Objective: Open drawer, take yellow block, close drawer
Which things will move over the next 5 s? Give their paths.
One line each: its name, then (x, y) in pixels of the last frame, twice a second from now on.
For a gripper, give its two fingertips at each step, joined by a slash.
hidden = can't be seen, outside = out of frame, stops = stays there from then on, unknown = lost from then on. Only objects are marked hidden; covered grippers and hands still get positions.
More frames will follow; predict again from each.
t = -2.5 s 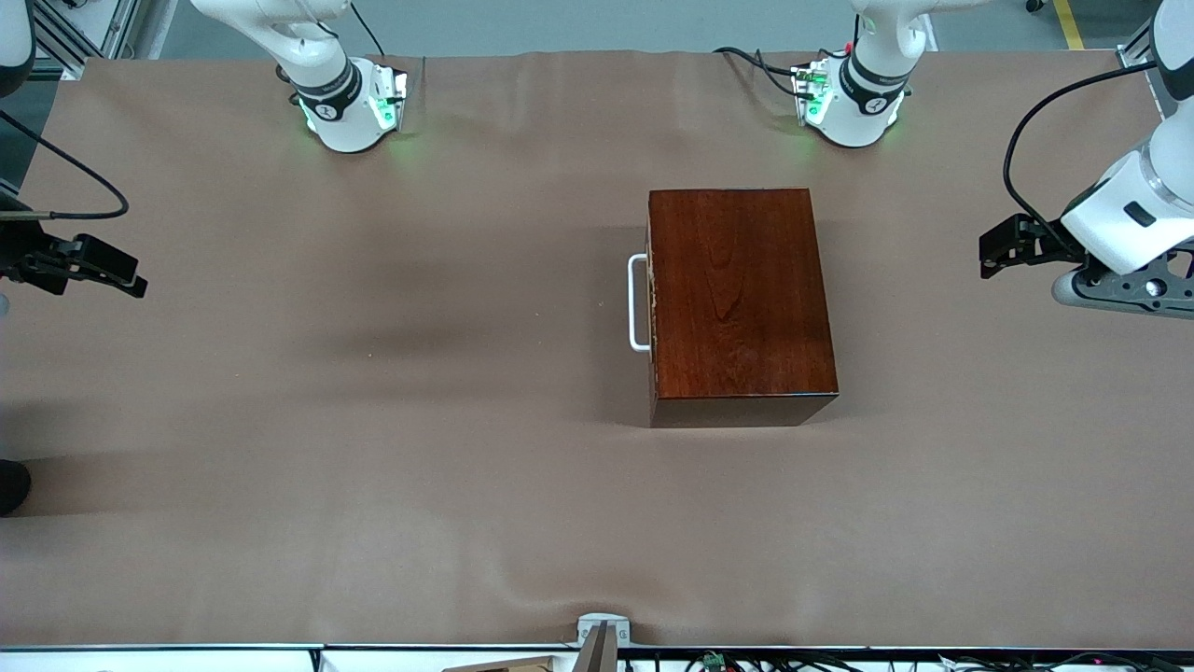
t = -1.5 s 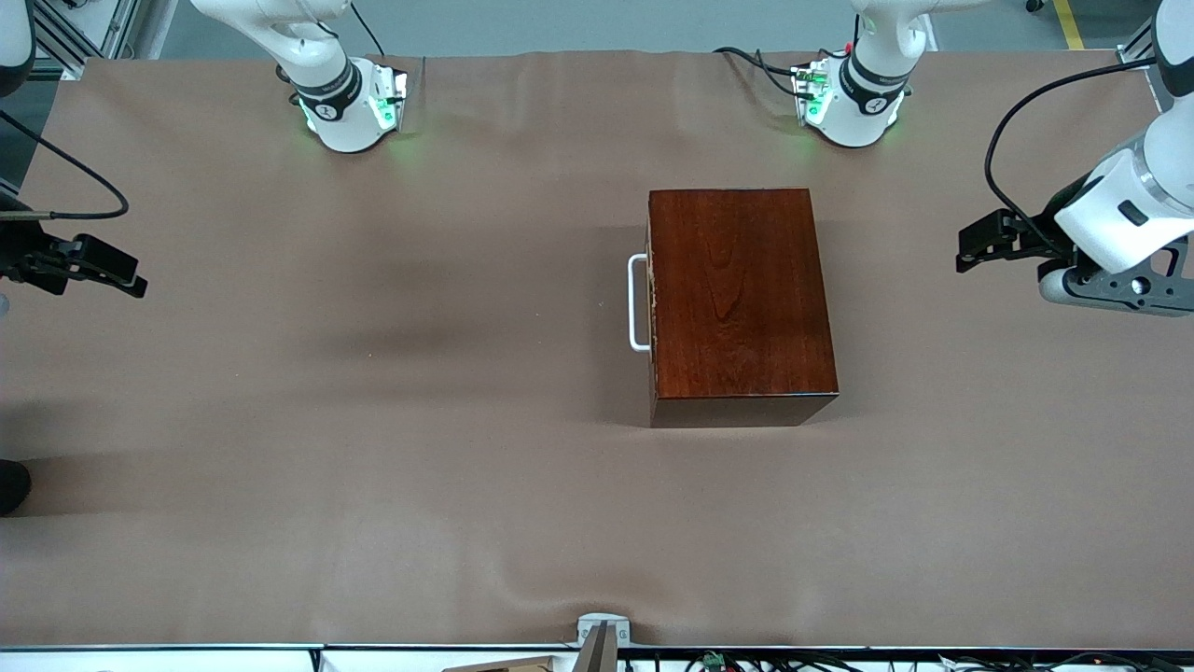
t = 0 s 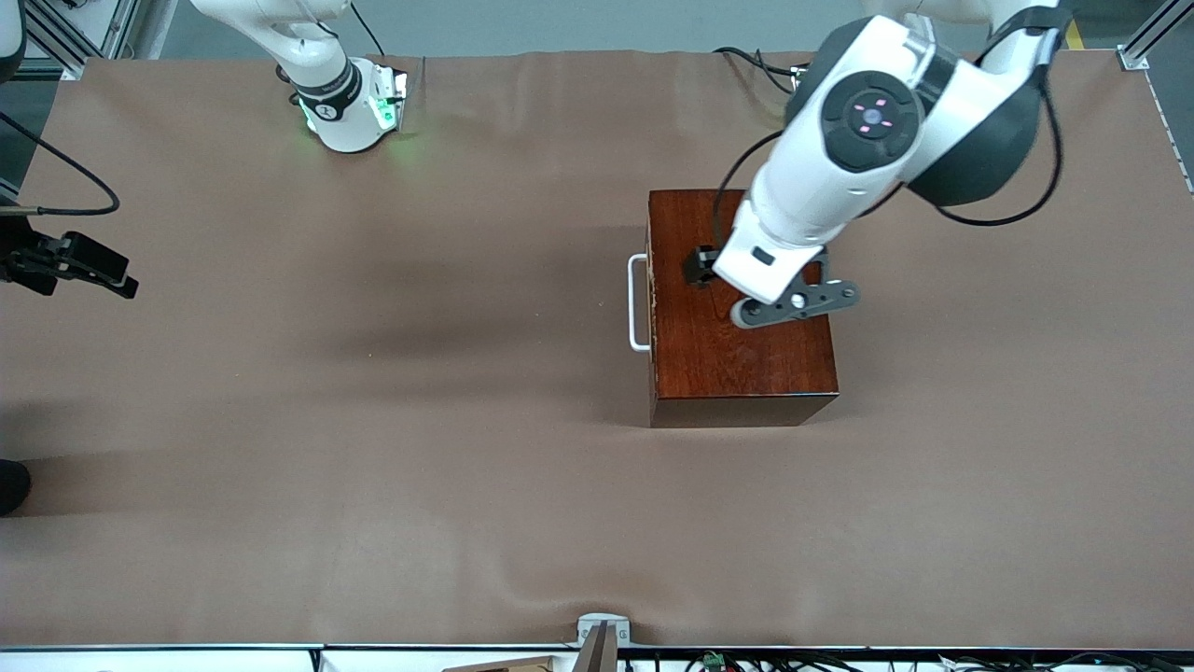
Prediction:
robot's left gripper: (701, 283)/(767, 270) (617, 301)/(679, 287) (560, 306)/(618, 295) (551, 292)/(607, 284) (571, 287)/(624, 279) (583, 291)/(634, 285) (588, 296)/(638, 289) (587, 302)/(637, 295) (585, 308)/(634, 302) (572, 310)/(622, 302) (564, 309)/(614, 300)

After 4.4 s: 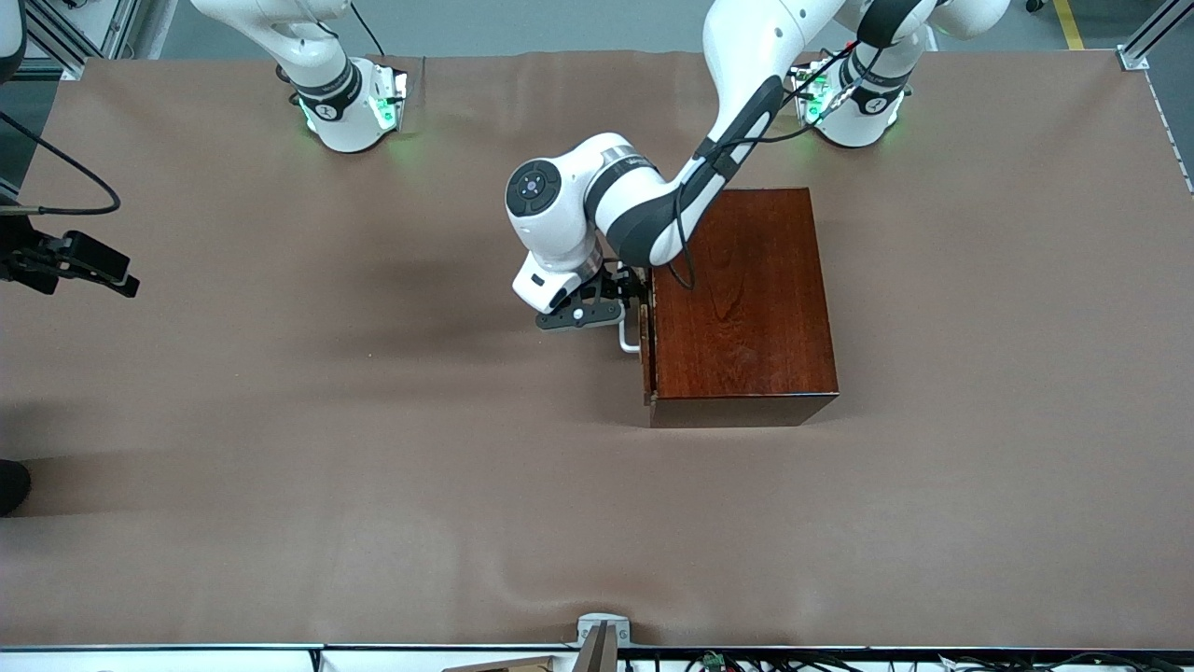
wooden drawer with white handle: (714, 310) (703, 310) (692, 310) (690, 310) (688, 310) (687, 310) (682, 310) (673, 310) (650, 310) (639, 310) (631, 310)
yellow block: hidden hidden hidden hidden hidden hidden (662, 349) (655, 349) (629, 351) (619, 352) (611, 352)
robot's left gripper: (574, 310)/(625, 303) (565, 309)/(615, 300) (550, 312)/(600, 303) (547, 313)/(598, 303) (546, 313)/(597, 304) (546, 314)/(596, 304) (541, 314)/(592, 305) (530, 314)/(581, 305) (509, 313)/(561, 307) (486, 311)/(539, 308) (480, 311)/(533, 309)

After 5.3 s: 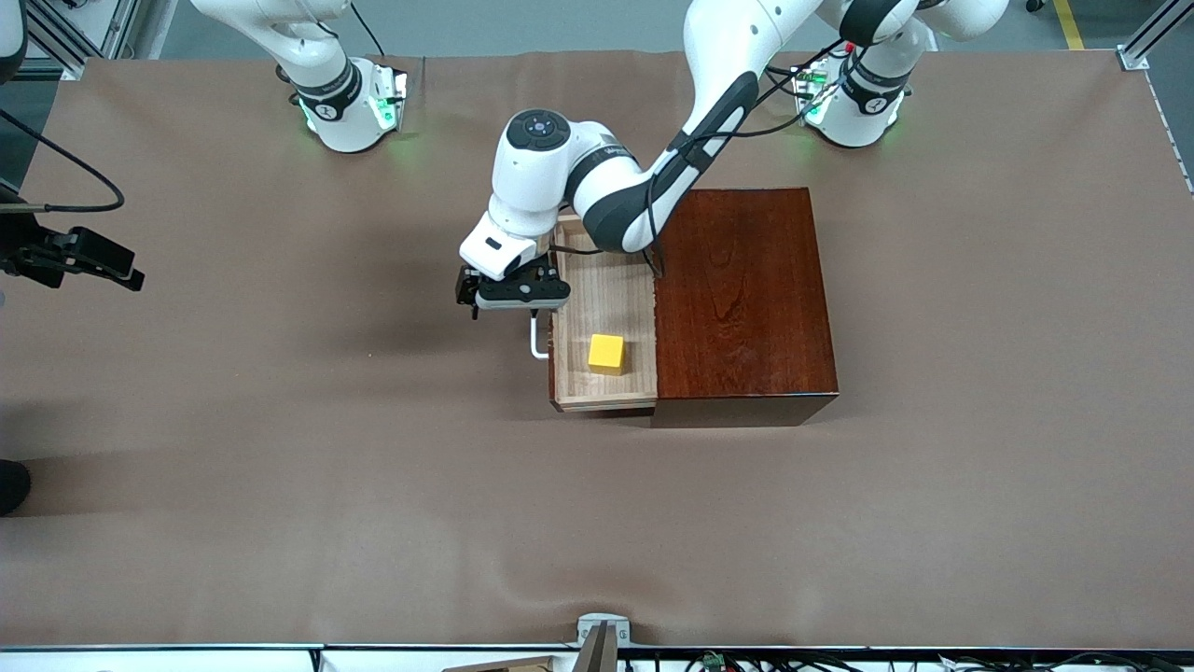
robot's left gripper: (475, 315)/(529, 313) (463, 325)/(520, 322) (535, 349)/(596, 335) (584, 325)/(650, 316) (674, 347)/(743, 341) (834, 345)/(908, 348) (933, 305)/(1009, 312) (962, 291)/(1041, 286) (997, 296)/(1076, 284) (1011, 302)/(1087, 285) (992, 302)/(1068, 287)
robot's right gripper: (63, 280)/(137, 283) (63, 280)/(137, 283) (63, 280)/(137, 283) (65, 281)/(140, 284) (74, 285)/(150, 286) (155, 278)/(224, 291) (313, 272)/(368, 306) (423, 278)/(455, 329) (527, 276)/(536, 334) (585, 287)/(588, 343) (591, 315)/(593, 369)

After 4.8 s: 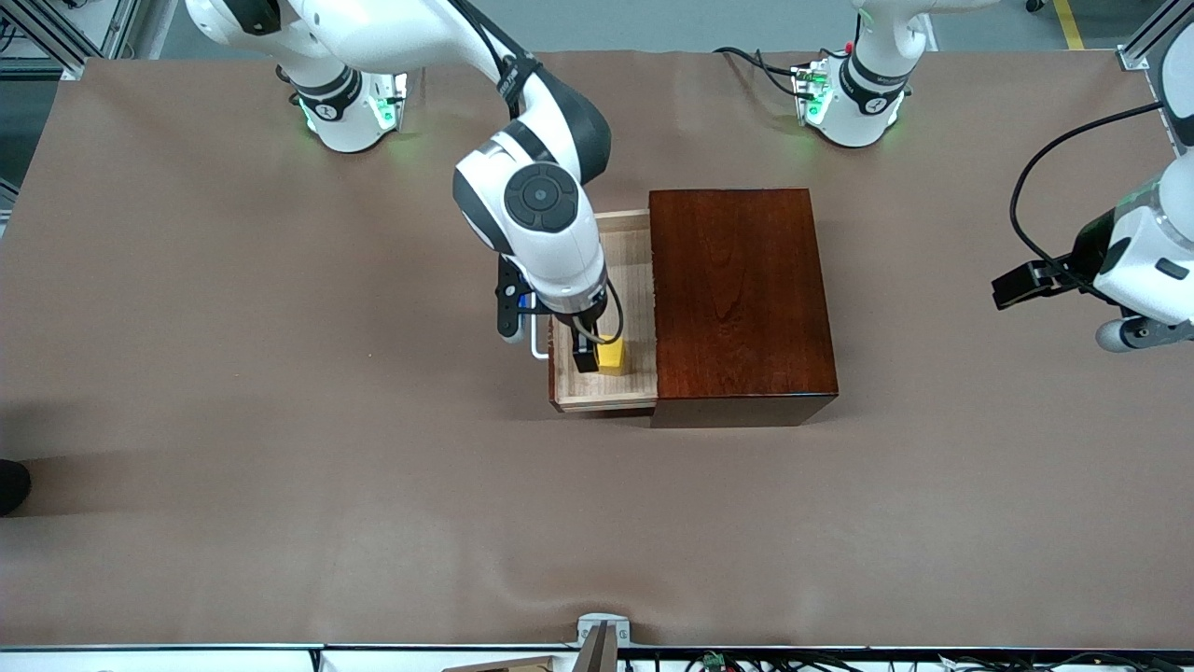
yellow block: (606, 353) (606, 353) (606, 353) (606, 353) (599, 341) (455, 336) (300, 331) (193, 346) (161, 390) (129, 435) (159, 442)
robot's right gripper: (588, 305)/(591, 360) (592, 322)/(595, 374) (596, 323)/(598, 375) (599, 336)/(600, 368) (593, 330)/(594, 362) (483, 297)/(498, 332) (274, 316)/(305, 340) (120, 360)/(157, 369) (85, 418)/(121, 421) (104, 441)/(137, 442) (134, 449)/(165, 450)

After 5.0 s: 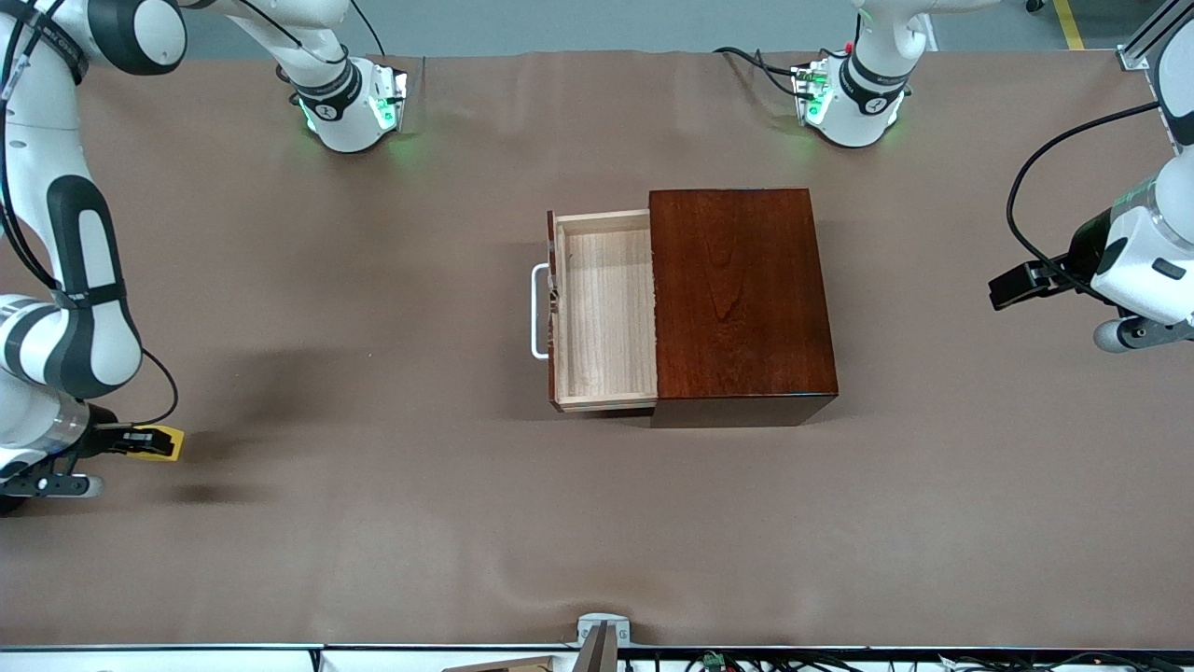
robot's left gripper: (997, 303)/(1073, 287) (997, 303)/(1073, 287) (997, 303)/(1073, 287) (997, 303)/(1072, 287) (945, 299)/(1020, 287) (846, 345)/(903, 312) (744, 380)/(790, 338) (617, 332)/(659, 290) (526, 301)/(561, 261) (510, 312)/(530, 267) (520, 318)/(529, 271)
robot's right gripper: (134, 449)/(165, 450) (145, 456)/(175, 457) (153, 454)/(182, 455) (122, 463)/(174, 464) (83, 438)/(140, 439) (50, 355)/(113, 362) (81, 295)/(146, 304) (109, 266)/(171, 275) (93, 246)/(159, 255) (91, 244)/(160, 251) (77, 245)/(147, 252)

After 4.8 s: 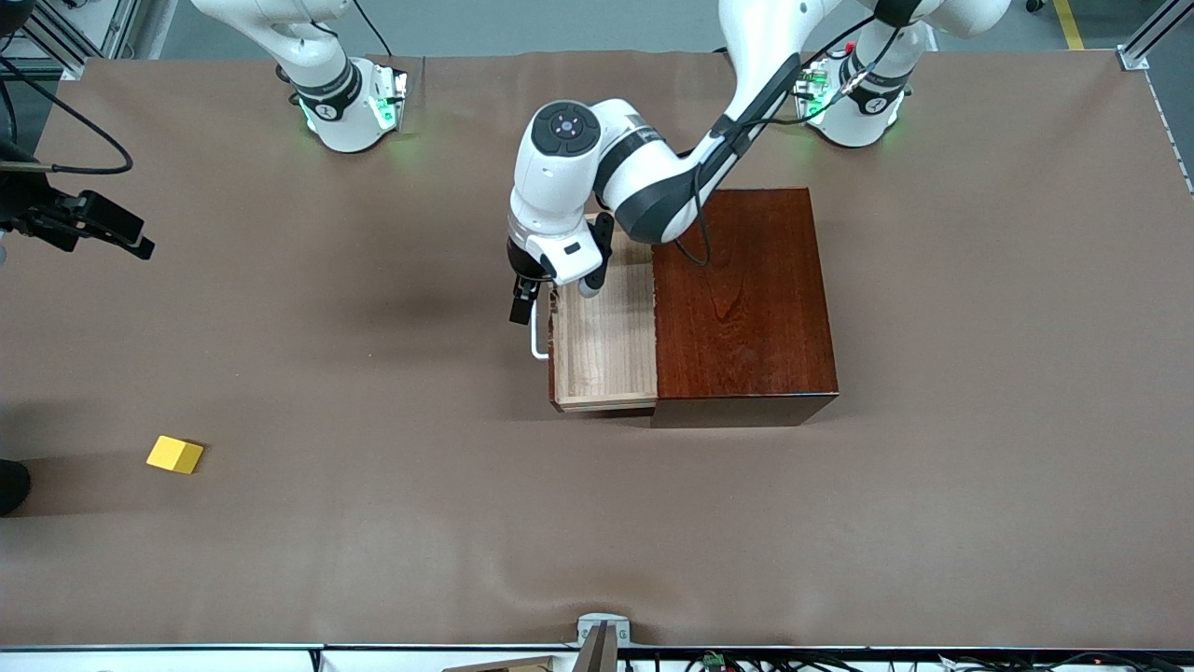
wooden drawer with white handle: (625, 310) (625, 310) (629, 310) (644, 310) (658, 310) (671, 310) (685, 310) (698, 310) (712, 310) (726, 310) (729, 310)
robot's left gripper: (517, 319)/(529, 271) (528, 324)/(535, 277) (544, 330)/(545, 282) (558, 332)/(557, 282) (578, 330)/(574, 280) (582, 331)/(578, 280) (582, 331)/(578, 280) (582, 331)/(578, 280) (580, 329)/(576, 279) (649, 343)/(642, 292) (648, 342)/(641, 290)

